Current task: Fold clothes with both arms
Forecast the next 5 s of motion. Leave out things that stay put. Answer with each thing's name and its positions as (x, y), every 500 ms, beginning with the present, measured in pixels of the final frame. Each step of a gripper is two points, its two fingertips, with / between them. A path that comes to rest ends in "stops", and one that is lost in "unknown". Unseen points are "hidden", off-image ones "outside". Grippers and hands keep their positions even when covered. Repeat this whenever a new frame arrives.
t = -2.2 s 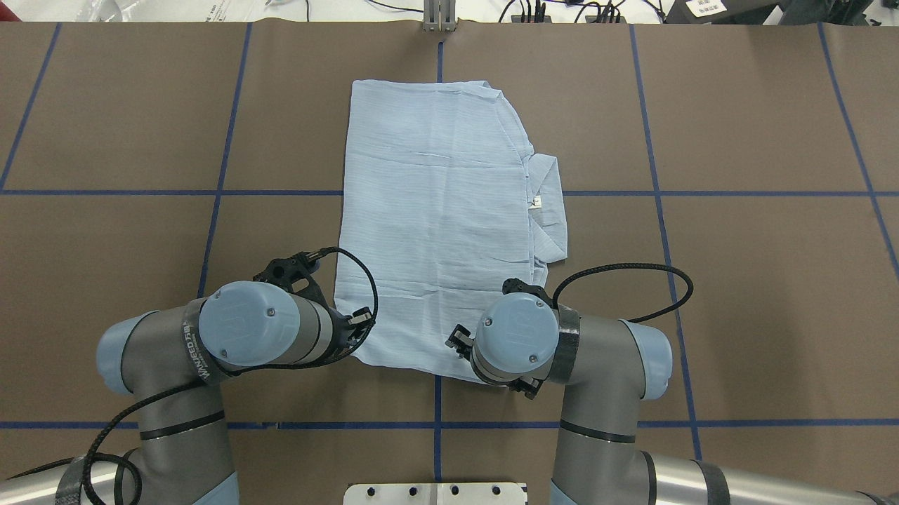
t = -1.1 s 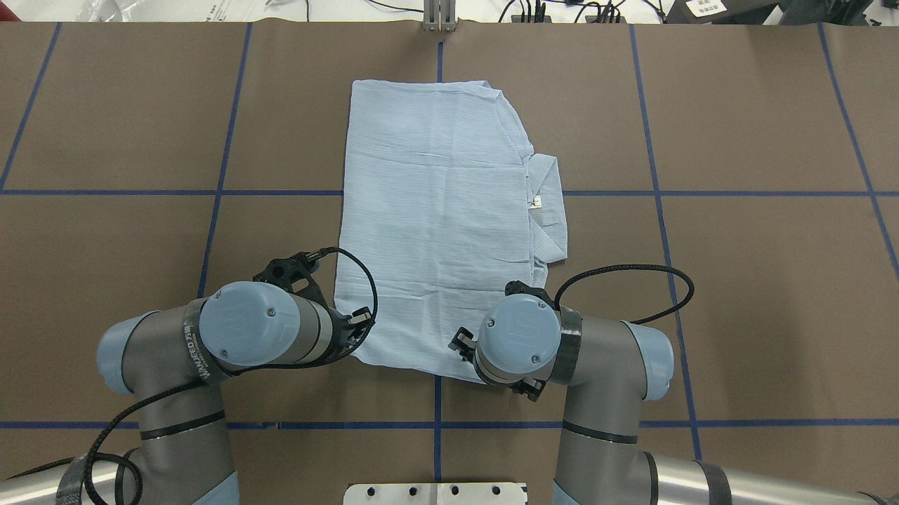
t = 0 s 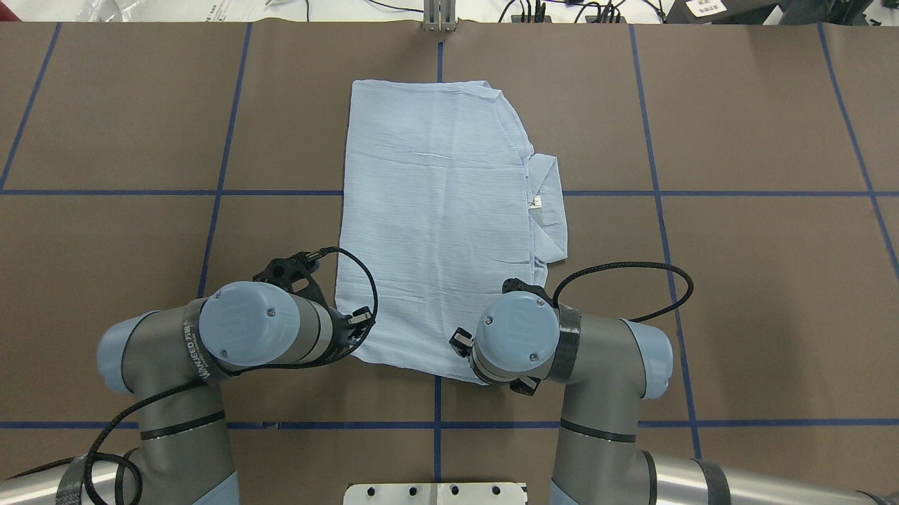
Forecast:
light blue shirt: (441, 230) (441, 231) (444, 234) (440, 275) (430, 335) (430, 315) (432, 297) (432, 286) (430, 279) (427, 273) (426, 266)
robot's left gripper: (351, 338)/(352, 338) (352, 338)/(352, 337) (357, 338)/(358, 337) (358, 376)/(359, 375) (355, 460)/(356, 459) (339, 420)/(340, 419) (319, 326)/(321, 326) (324, 264)/(325, 264) (323, 219)/(324, 218) (325, 196)/(325, 196) (320, 195)/(324, 193)
robot's right gripper: (477, 363)/(499, 377) (487, 365)/(487, 366) (488, 363)/(489, 364) (508, 389)/(509, 390) (511, 424)/(512, 425) (509, 388)/(510, 388) (498, 286)/(500, 286) (480, 223)/(481, 224) (466, 192)/(467, 193) (454, 184)/(455, 185) (449, 181)/(453, 184)

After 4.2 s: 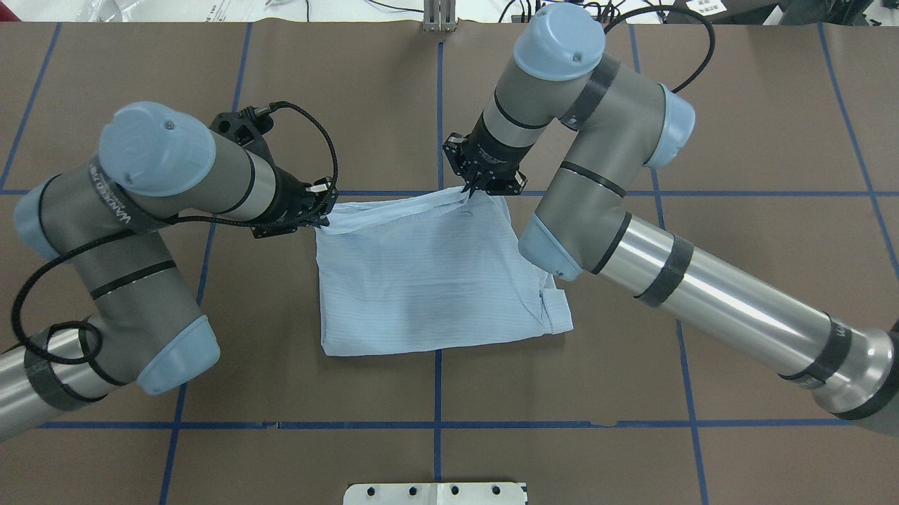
robot's left gripper: (325, 206)/(326, 206) (323, 194)/(324, 194) (314, 197)/(328, 189) (284, 190)/(326, 166) (203, 159)/(255, 141) (23, 103)/(87, 104) outside outside outside outside outside
robot's right gripper: (462, 187)/(463, 188) (451, 183)/(452, 184) (441, 173)/(462, 184) (419, 158)/(465, 182) (457, 127)/(509, 140) (648, 95)/(705, 85) (845, 126)/outside outside outside outside outside

